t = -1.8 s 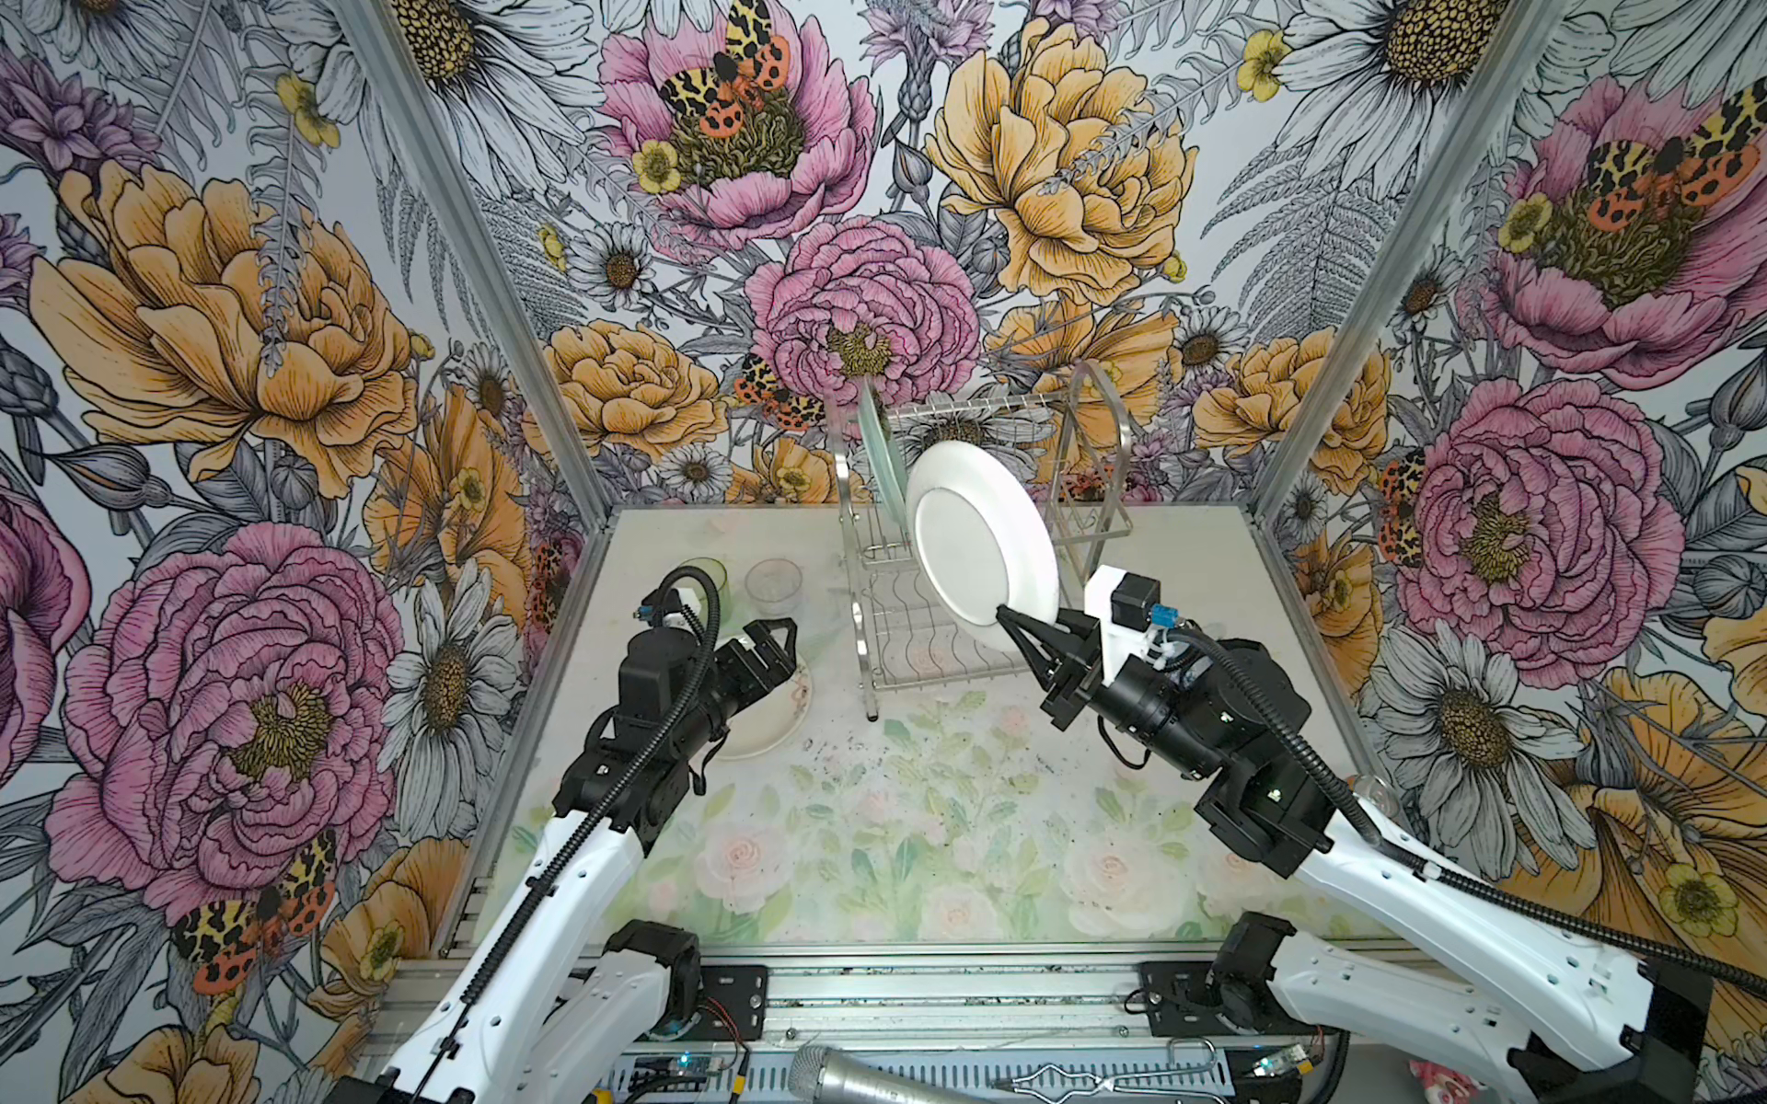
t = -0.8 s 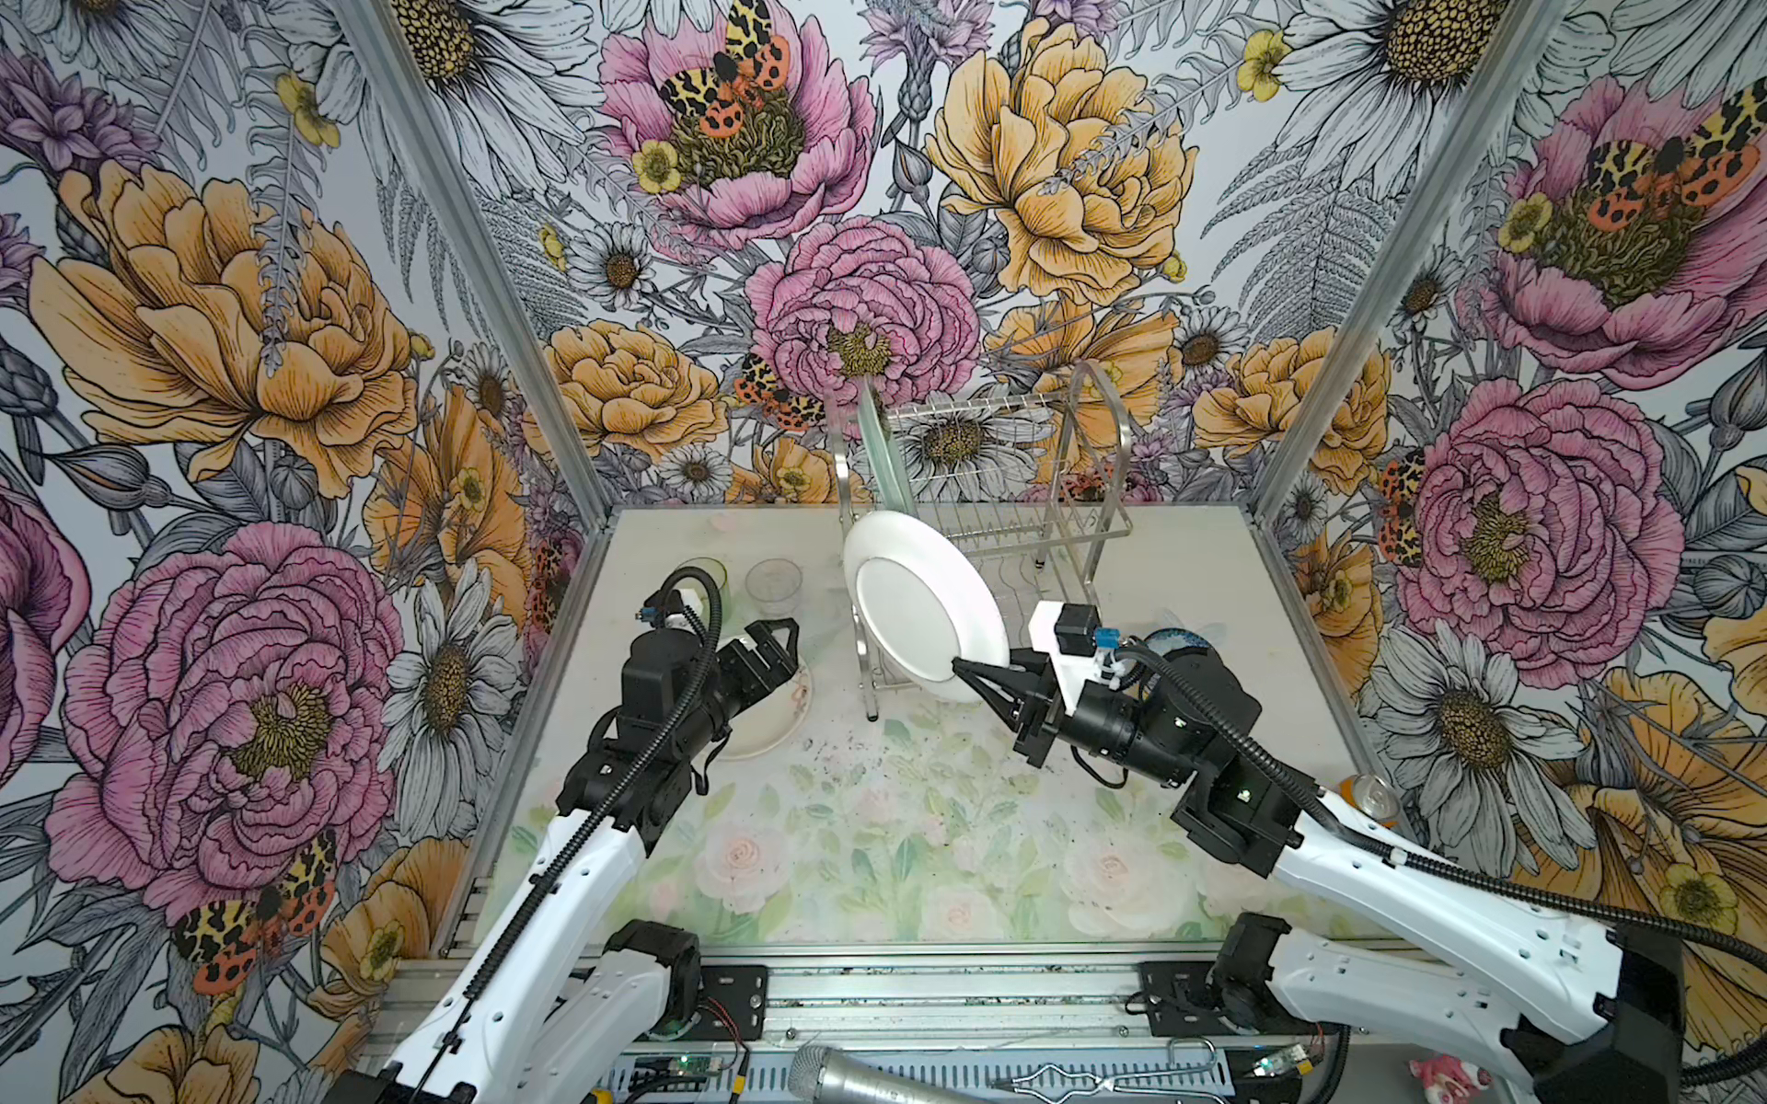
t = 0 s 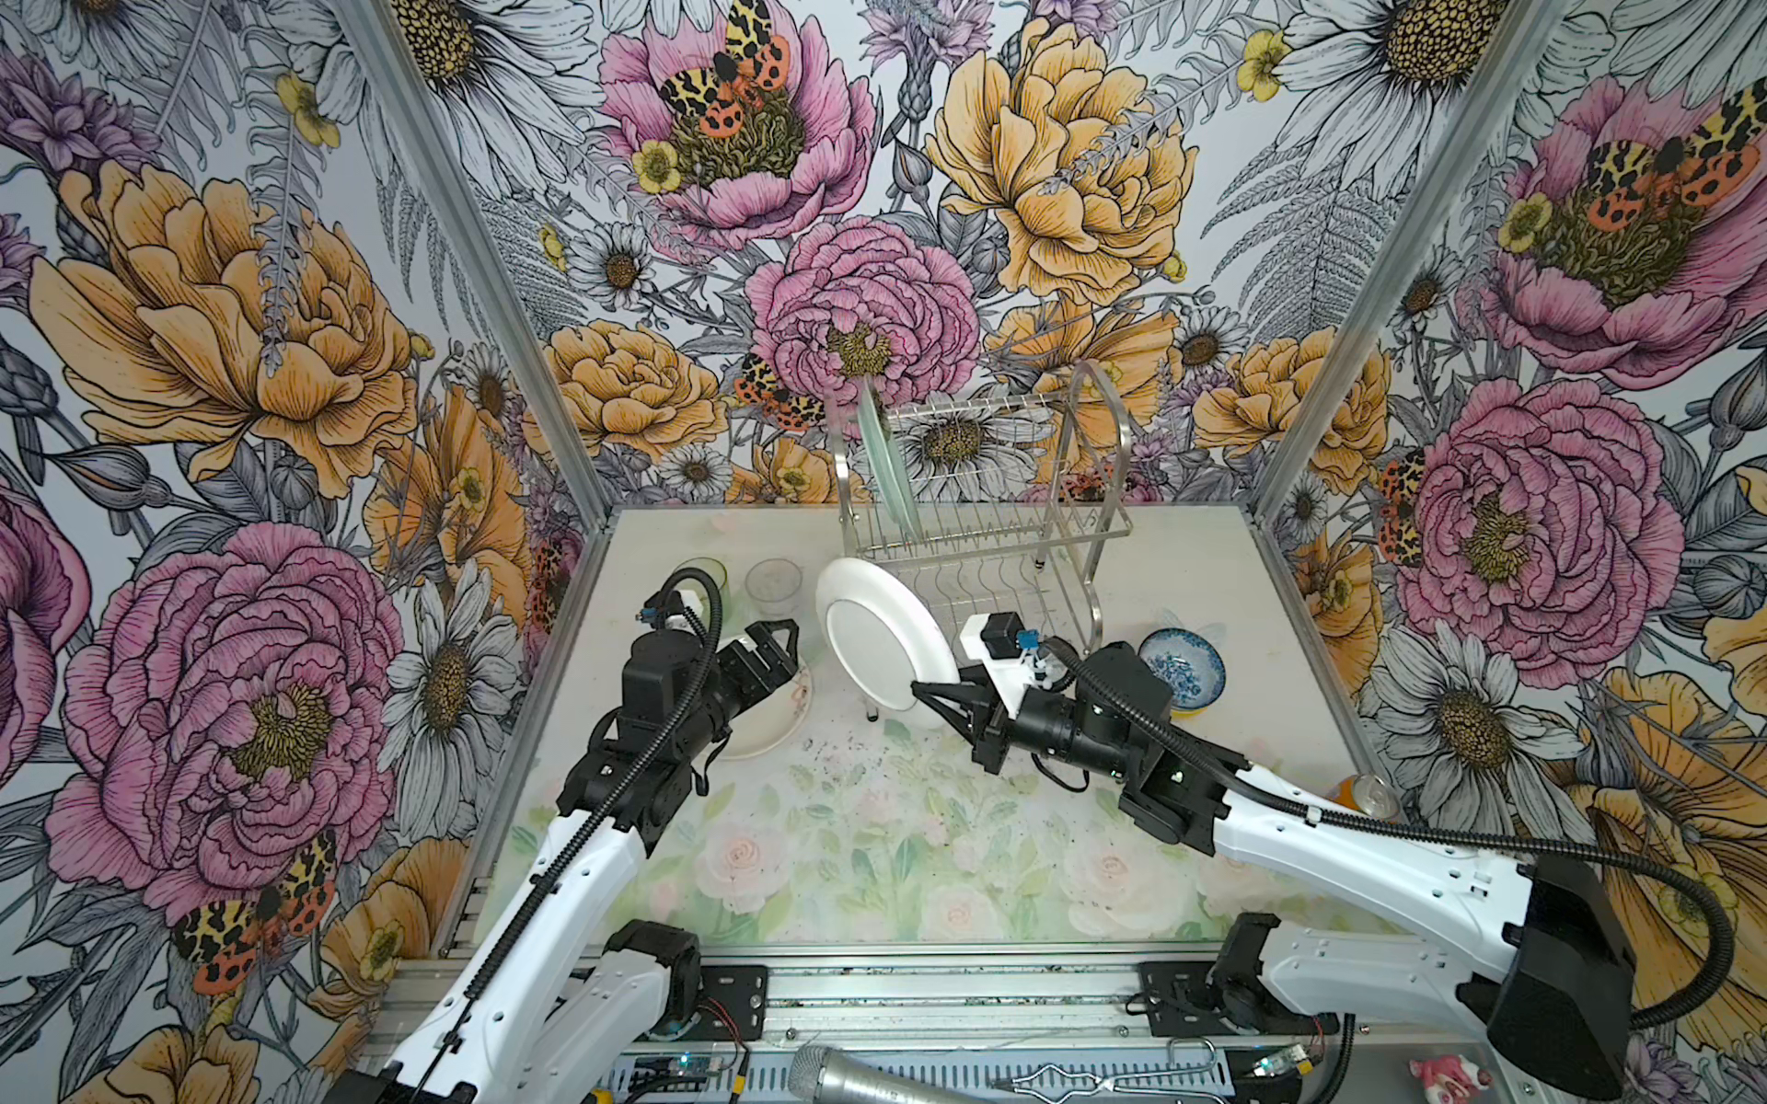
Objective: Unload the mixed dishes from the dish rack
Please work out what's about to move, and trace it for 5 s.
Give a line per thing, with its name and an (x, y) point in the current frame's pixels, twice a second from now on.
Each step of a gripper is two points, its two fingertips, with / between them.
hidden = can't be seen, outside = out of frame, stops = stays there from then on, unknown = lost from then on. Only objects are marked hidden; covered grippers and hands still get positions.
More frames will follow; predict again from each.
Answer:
white plate with red fruit pattern: (886, 638) (847, 660) (812, 675) (787, 679) (761, 682) (743, 682) (737, 676) (736, 668) (737, 665) (735, 673) (732, 684)
robot's left gripper: (742, 662)/(794, 626) (726, 676)/(778, 634) (684, 685)/(727, 632) (688, 691)/(723, 633) (704, 694)/(733, 634) (714, 695)/(734, 647) (714, 688)/(721, 671) (712, 694)/(718, 679) (710, 692)/(714, 682) (708, 701)/(712, 692) (708, 713)/(713, 703)
robot's right gripper: (913, 689)/(918, 681) (874, 715)/(878, 708) (836, 722)/(840, 714) (803, 730)/(807, 722) (775, 731)/(779, 723) (760, 732)/(762, 724) (755, 720)/(757, 711) (742, 722)/(752, 696) (748, 730)/(768, 688) (761, 725)/(791, 671) (765, 737)/(810, 655)

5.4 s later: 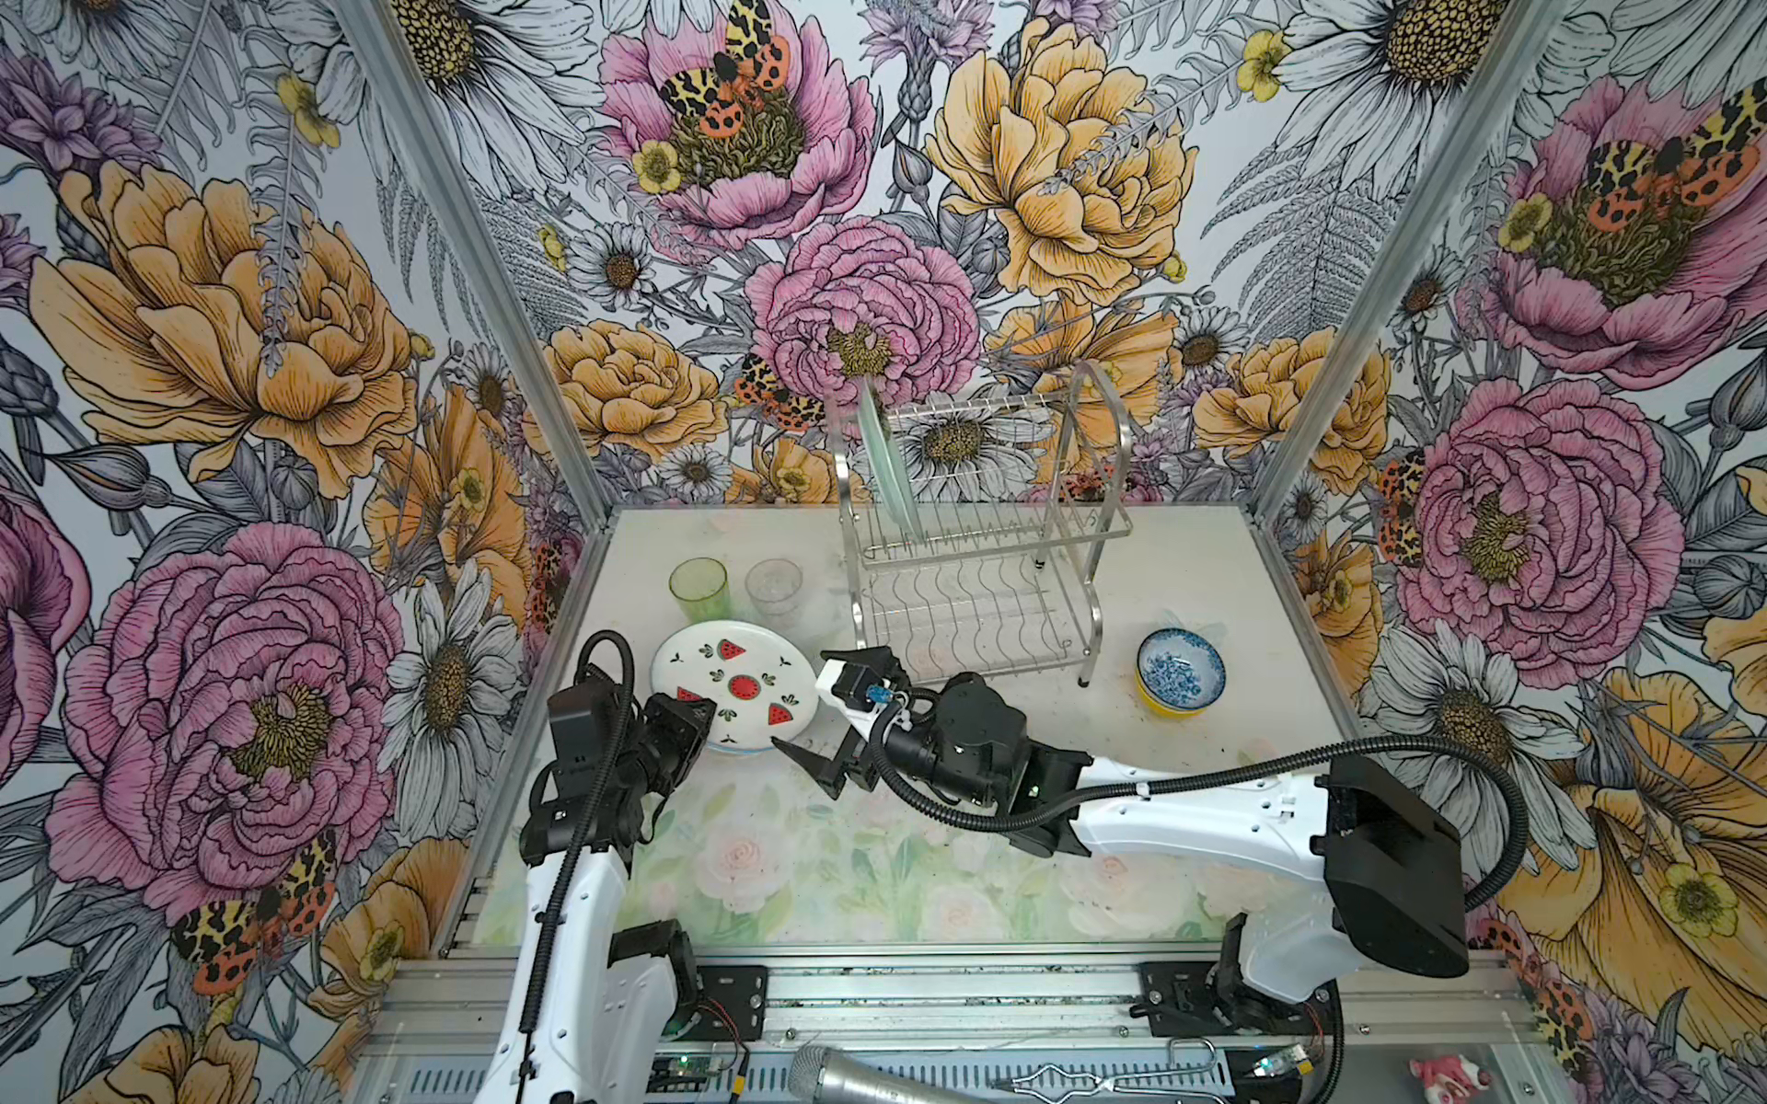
robot's left gripper: (707, 712)/(712, 703) (710, 720)/(714, 711) (711, 735)/(716, 725) (706, 729)/(712, 717) (706, 742)/(717, 722) (697, 756)/(728, 707) (696, 756)/(739, 700) (692, 755)/(740, 702) (671, 742)/(725, 690) (668, 722)/(727, 675) (661, 695)/(722, 651)
robot's right gripper: (777, 737)/(824, 656) (796, 729)/(845, 651) (818, 732)/(869, 657) (833, 726)/(888, 654) (837, 720)/(892, 650) (845, 720)/(899, 652) (854, 710)/(910, 644) (865, 700)/(920, 637) (864, 703)/(918, 641) (873, 700)/(928, 639) (895, 694)/(953, 630)

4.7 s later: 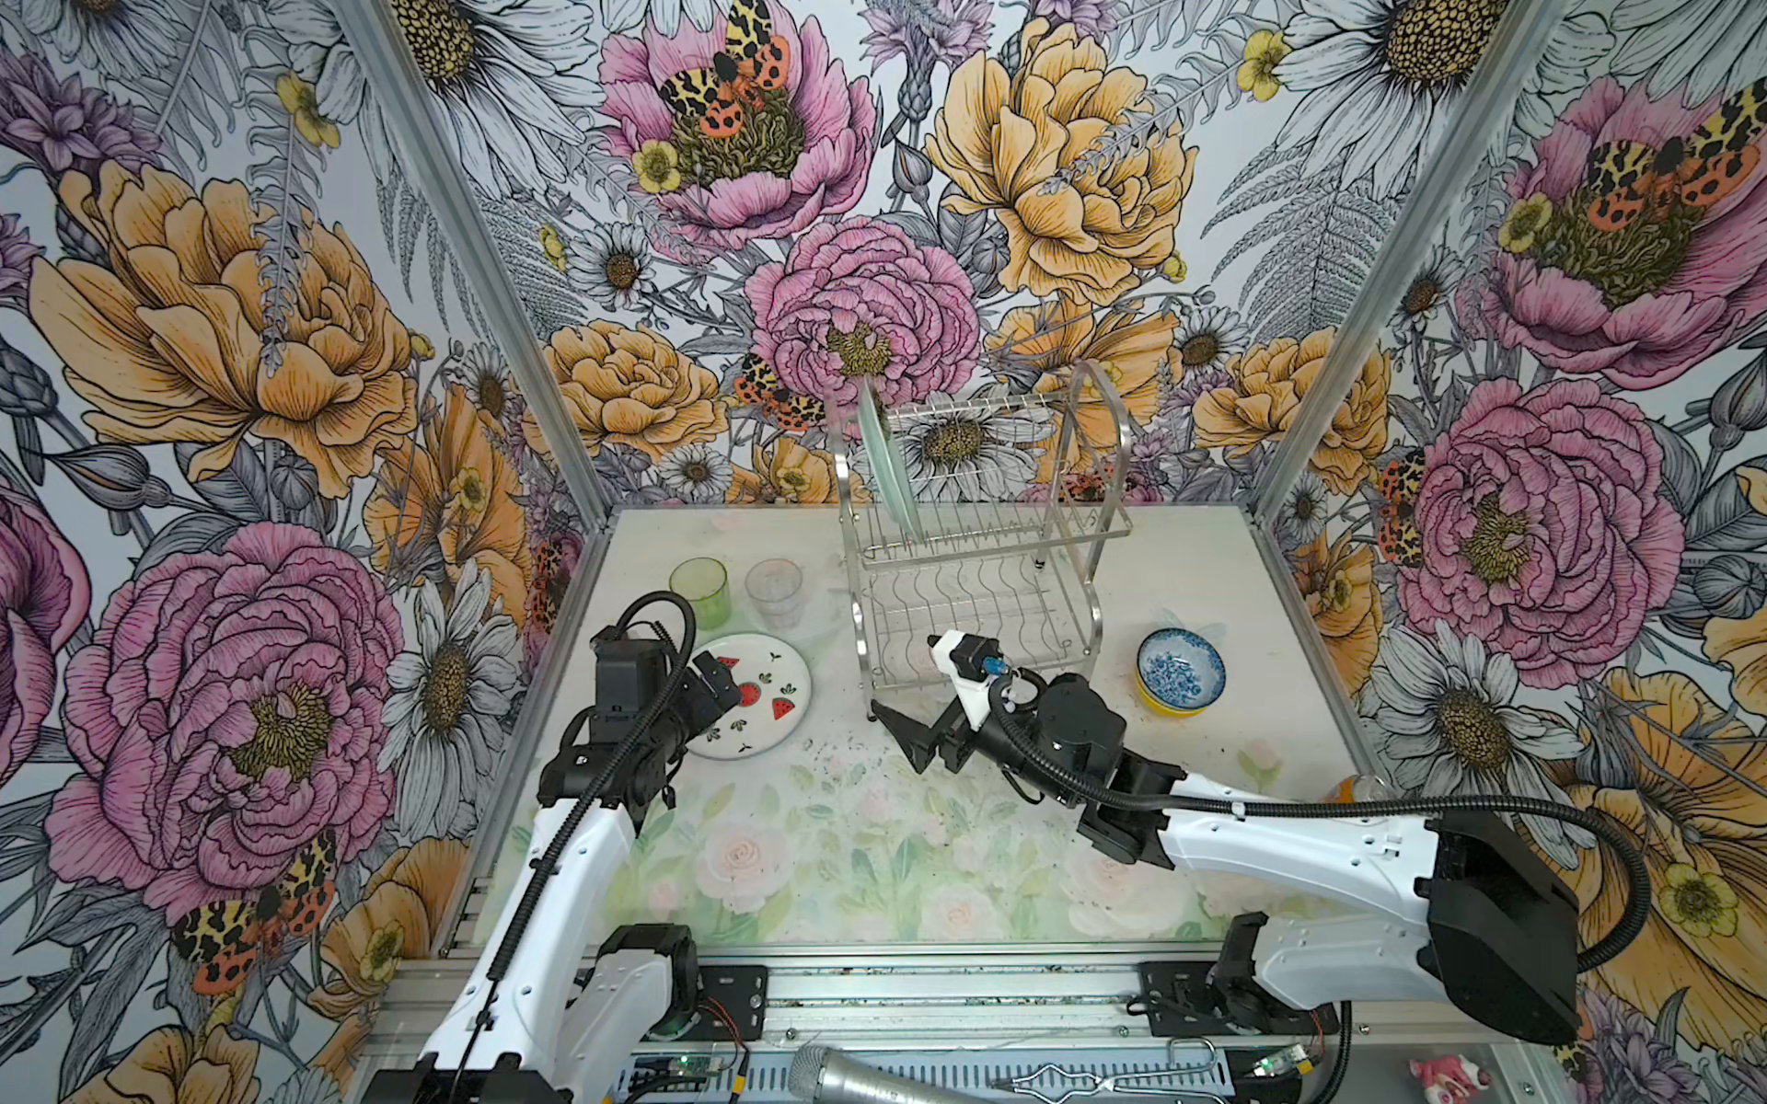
robot's left gripper: (666, 716)/(726, 670) (662, 687)/(724, 643) (686, 662)/(745, 627) (698, 661)/(753, 632) (711, 659)/(763, 632) stops
robot's right gripper: (873, 706)/(928, 643) (906, 683)/(967, 622) (902, 588)/(973, 537) (869, 544)/(935, 502) (871, 513)/(925, 482) (885, 498)/(916, 480) (883, 493)/(900, 482) (885, 483)/(896, 476) stops

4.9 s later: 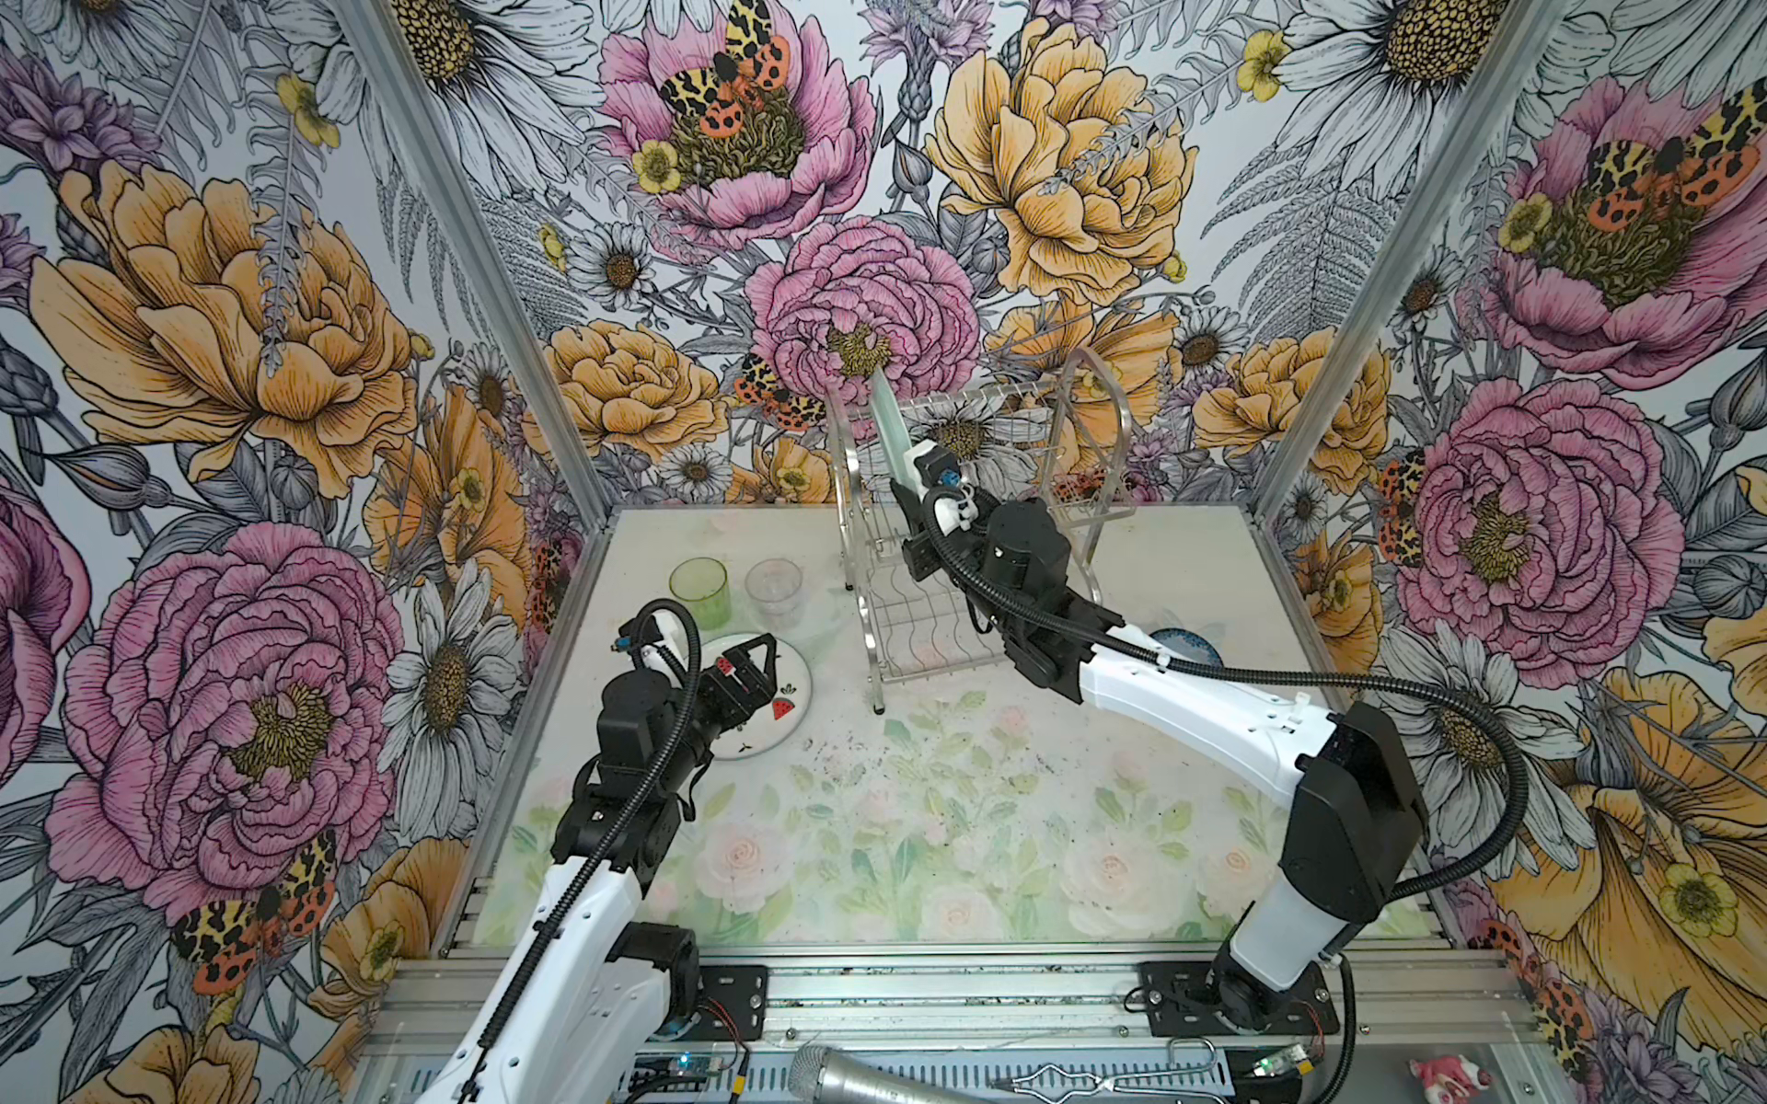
mint green plate with flower: (897, 447) (906, 428) (928, 411) (949, 423) (910, 496) (873, 560) (857, 587) (840, 613) (832, 634) (819, 655) (800, 673)
robot's left gripper: (721, 669)/(772, 639) (721, 670)/(773, 641) (721, 671)/(773, 641) (724, 673)/(774, 643) (724, 676)/(772, 644) (721, 684)/(766, 648) (724, 688)/(767, 651) (721, 689)/(765, 651) (720, 697)/(763, 657) (704, 709)/(745, 660) (694, 712)/(726, 654)
robot's right gripper: (898, 481)/(907, 475) (902, 463)/(912, 457) (921, 451)/(932, 445) (953, 476)/(964, 469) (918, 563)/(926, 553) (893, 615)/(898, 604) (883, 633)/(889, 621) (860, 651)/(865, 640) (846, 672)/(851, 662) (830, 692)/(835, 683) (807, 706)/(812, 698)

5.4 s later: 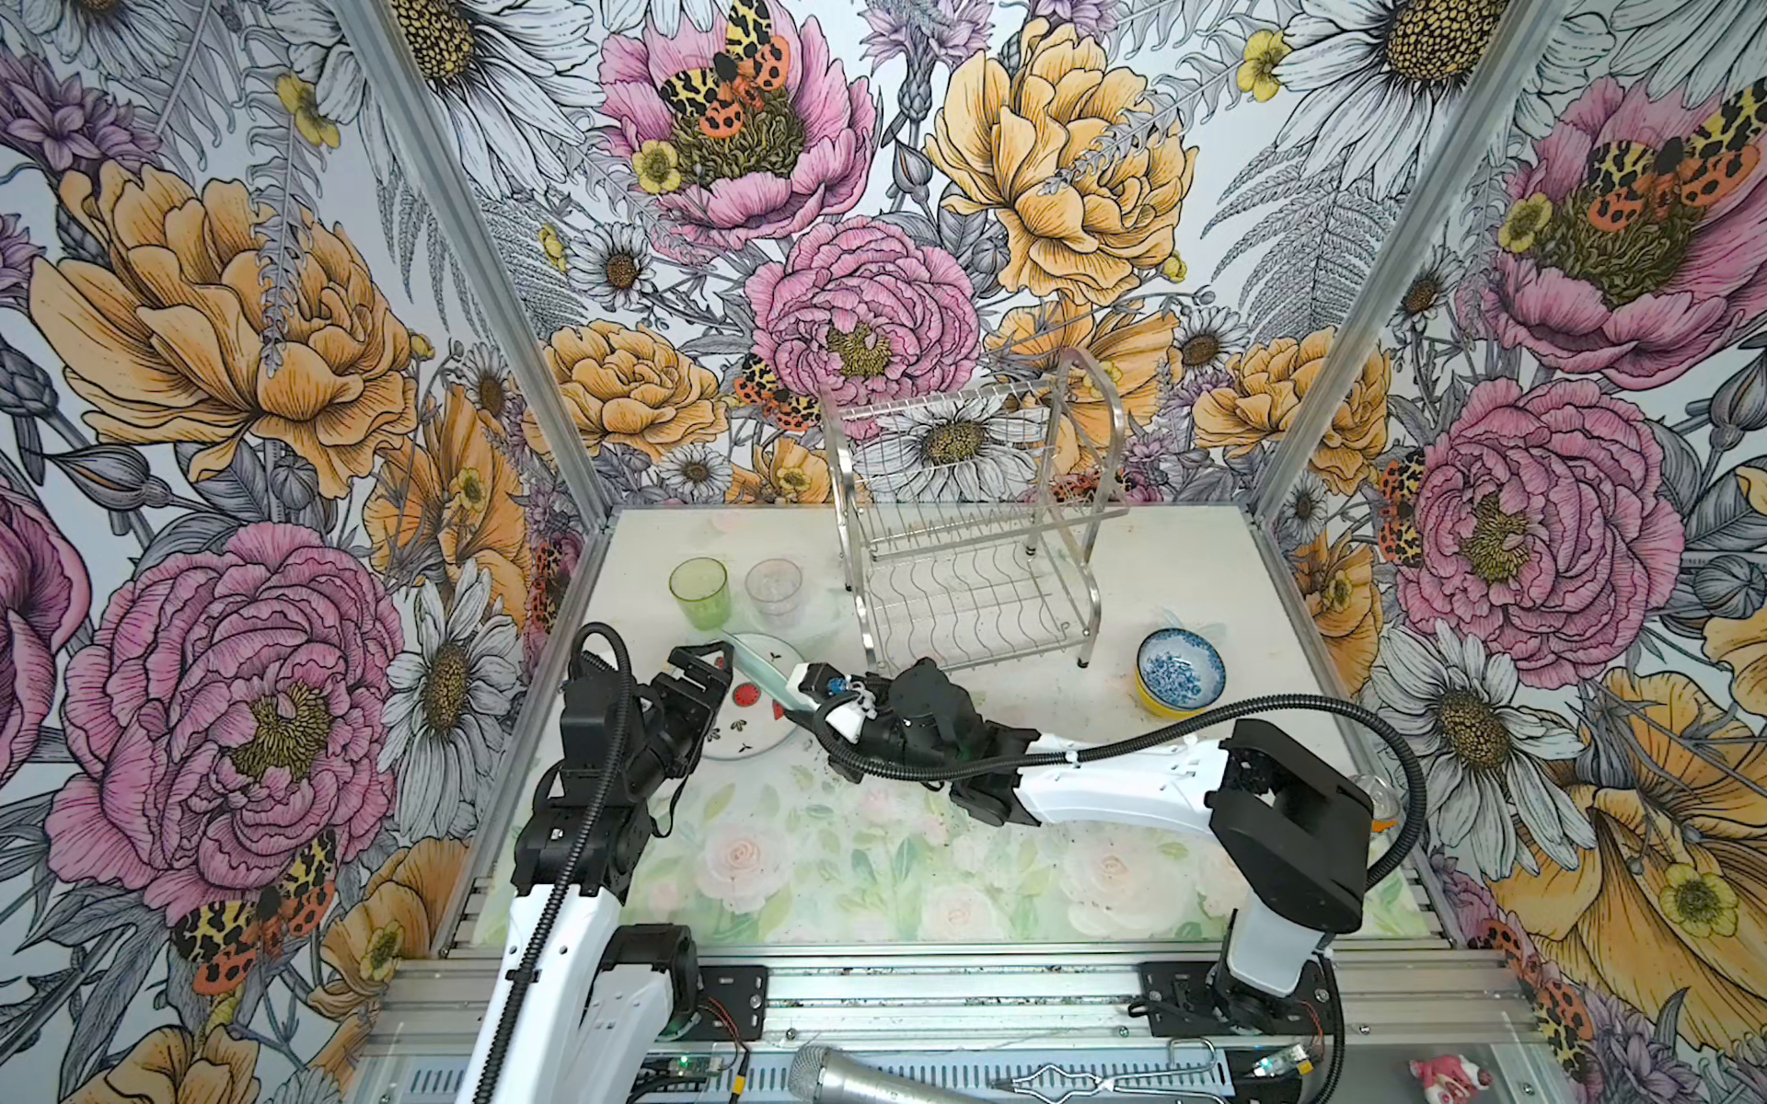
mint green plate with flower: (776, 682) (756, 696) (758, 692) (759, 687) (759, 673) (768, 671) (757, 679) (745, 687) stops
robot's left gripper: (705, 708)/(729, 647) (713, 701)/(735, 640) (723, 696)/(742, 643) (732, 687)/(746, 658) (728, 694)/(733, 685) (733, 694)/(738, 684) (731, 694)/(736, 685) (718, 701)/(724, 692) (702, 711)/(707, 701) (700, 723)/(708, 708) (693, 743)/(713, 705)
robot's right gripper: (786, 713)/(791, 703) (771, 726)/(776, 715) (759, 736)/(763, 725) (759, 725)/(763, 715) (759, 729)/(762, 718) (743, 731)/(760, 690) (755, 736)/(776, 693) (777, 722)/(805, 679) (832, 711)/(866, 668) (867, 712)/(903, 672) (893, 710)/(929, 673)

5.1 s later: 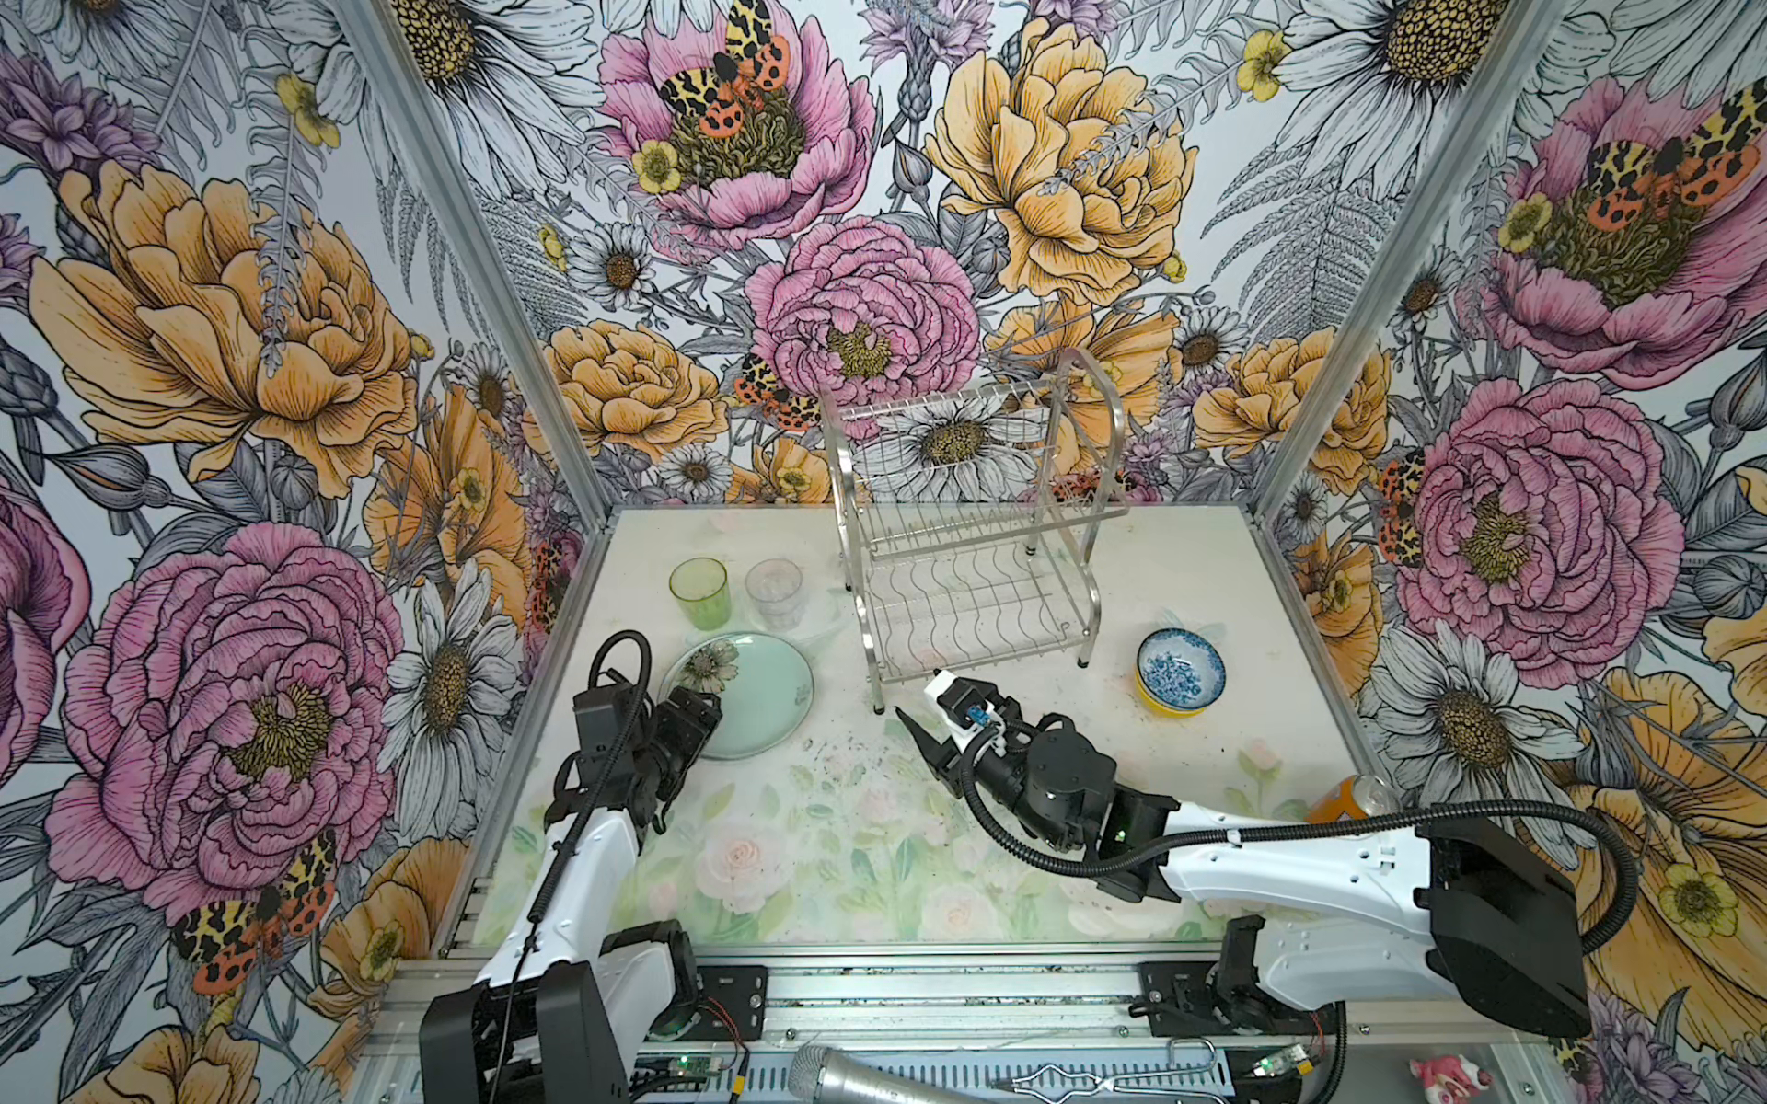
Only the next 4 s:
robot's left gripper: (687, 750)/(716, 699) (669, 740)/(713, 684) (630, 703)/(685, 653) (603, 704)/(666, 659) (612, 678)/(678, 644) (607, 669)/(673, 635) (624, 669)/(694, 645) (648, 644)/(717, 630) (662, 641)/(731, 631)
robot's right gripper: (901, 710)/(937, 674) (954, 692)/(995, 660) (1049, 658)/(1101, 639) (1126, 630)/(1184, 631) (1180, 636)/(1245, 649) (1178, 647)/(1241, 659) (1173, 636)/(1240, 649) (1161, 634)/(1234, 644) (1149, 641)/(1221, 645)

